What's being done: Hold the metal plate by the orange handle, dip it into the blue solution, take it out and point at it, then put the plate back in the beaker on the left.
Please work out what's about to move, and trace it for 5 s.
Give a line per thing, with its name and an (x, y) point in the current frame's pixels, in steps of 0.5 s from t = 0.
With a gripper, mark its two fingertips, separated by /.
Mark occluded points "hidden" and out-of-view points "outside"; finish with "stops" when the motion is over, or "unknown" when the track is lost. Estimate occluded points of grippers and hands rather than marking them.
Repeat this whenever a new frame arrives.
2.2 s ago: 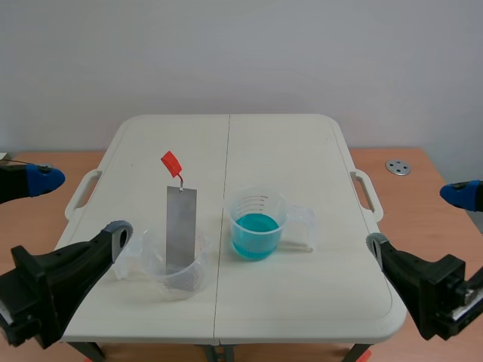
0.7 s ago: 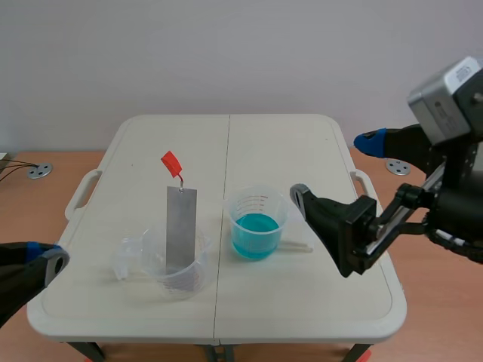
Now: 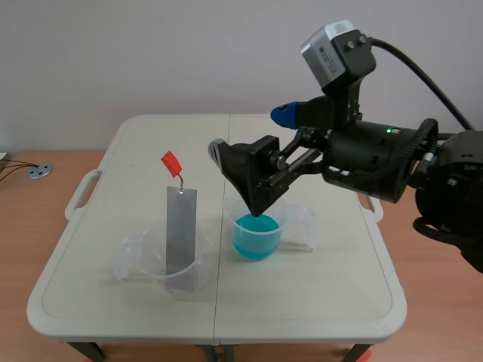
metal plate with orange handle: (180, 230) (180, 230) (180, 230) (180, 230) (180, 230) (180, 230) (179, 230) (174, 228) (165, 228) (156, 213) (143, 181)
robot's right gripper: (223, 146)/(279, 119) (181, 156)/(234, 136) (148, 163)/(201, 149) (135, 172)/(189, 160) (148, 171)/(180, 163) (156, 169)/(174, 165) (159, 169)/(171, 166) (164, 165)/(166, 164) (145, 172)/(147, 171) (128, 164)/(129, 163) (108, 119)/(110, 118)

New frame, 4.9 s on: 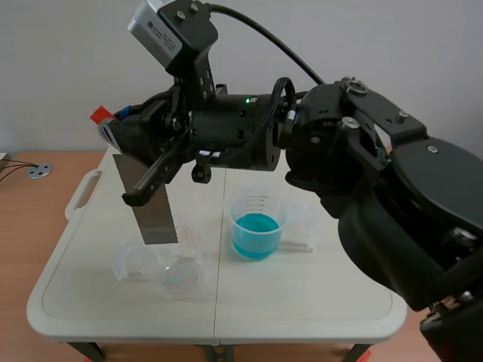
metal plate with orange handle: (144, 189) (171, 138) (230, 95) (252, 97) (256, 110) (258, 110) (259, 111) (259, 112) (259, 111) (259, 111) (260, 117)
robot's left gripper: outside outside outside outside (92, 212)/(92, 212) (181, 176)/(181, 176) (222, 177)/(222, 177) (233, 176)/(233, 176) (226, 172)/(226, 172) (71, 208)/(71, 208) outside
robot's right gripper: (111, 129)/(113, 128) (120, 51)/(122, 50) (225, 7)/(227, 6) (246, 26)/(247, 25) (248, 33)/(250, 32) stops

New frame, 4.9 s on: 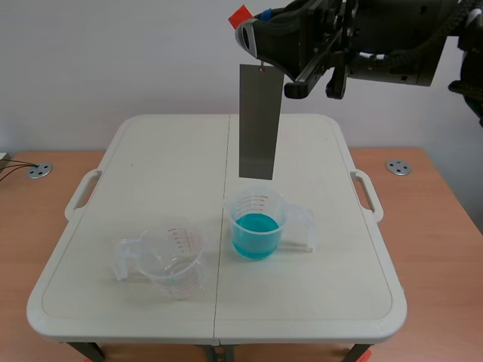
metal plate with orange handle: (259, 111) (263, 143) (254, 179) (257, 196) (260, 198) (260, 198) (260, 198) (260, 198) (257, 187) (250, 161) (244, 127)
robot's right gripper: (248, 33)/(250, 32) (256, 74)/(257, 74) (248, 126)/(249, 126) (253, 148)/(254, 147) (253, 149)/(255, 148) (253, 149)/(255, 148) (253, 149)/(255, 148) (253, 149)/(255, 148) (247, 137)/(248, 137) (238, 102)/(239, 101) (234, 53)/(235, 52)

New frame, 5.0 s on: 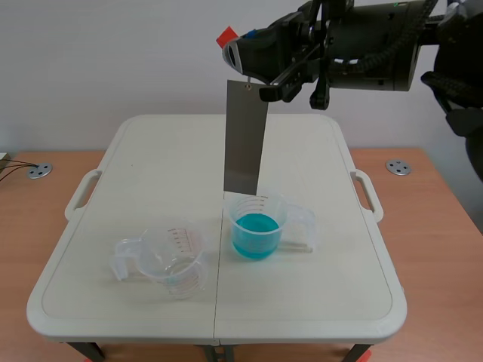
metal plate with orange handle: (244, 127) (243, 99) (246, 100) (246, 102) (245, 104) (245, 104) (245, 103) (219, 112) (175, 128) (132, 145) (110, 154)
robot's left gripper: outside outside (94, 219)/(94, 219) (174, 179)/(174, 179) (187, 180)/(187, 180) (187, 179)/(187, 179) (93, 192)/(93, 192) outside outside outside outside
robot's right gripper: (234, 53)/(235, 52) (230, 14)/(231, 13) (229, 16)/(231, 16) (230, 18)/(231, 17) (230, 20)/(231, 19) (230, 21)/(231, 20) (228, 19)/(230, 18) (219, 23)/(221, 22) (148, 51)/(149, 50) (79, 61)/(81, 60) (60, 63)/(62, 62)

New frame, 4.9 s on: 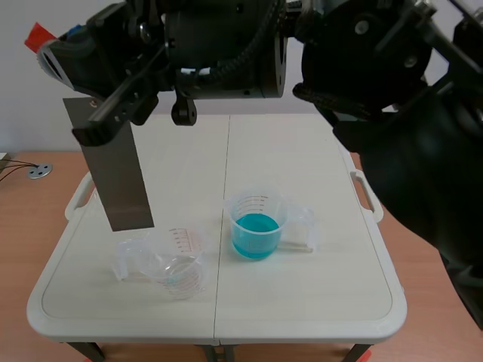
metal plate with orange handle: (108, 152) (118, 162) (134, 171) (150, 187) (161, 206) (158, 228) (159, 240) (168, 231) (176, 228) stops
robot's right gripper: (59, 60)/(62, 58) (72, 78)/(75, 77) (92, 99)/(94, 97) (114, 126)/(116, 125) (133, 152)/(134, 152) (123, 196)/(124, 195) (122, 198)/(126, 195) (128, 186)/(153, 172) (137, 167)/(192, 145) (186, 160)/(234, 139) (235, 169)/(287, 133)

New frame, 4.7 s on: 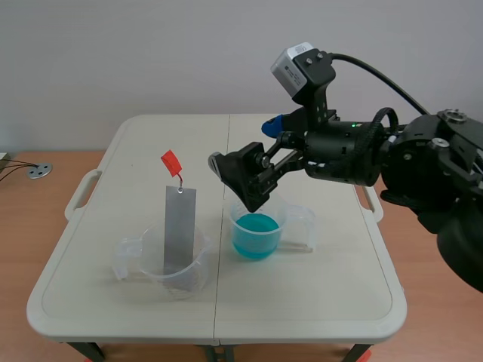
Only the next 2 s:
robot's left gripper: outside outside outside/(73, 231) (12, 144)/(90, 186) (12, 144)/(90, 186)
robot's right gripper: (217, 158)/(265, 131) (253, 176)/(308, 137) (270, 220)/(332, 173) (275, 228)/(338, 180) (276, 228)/(338, 180)

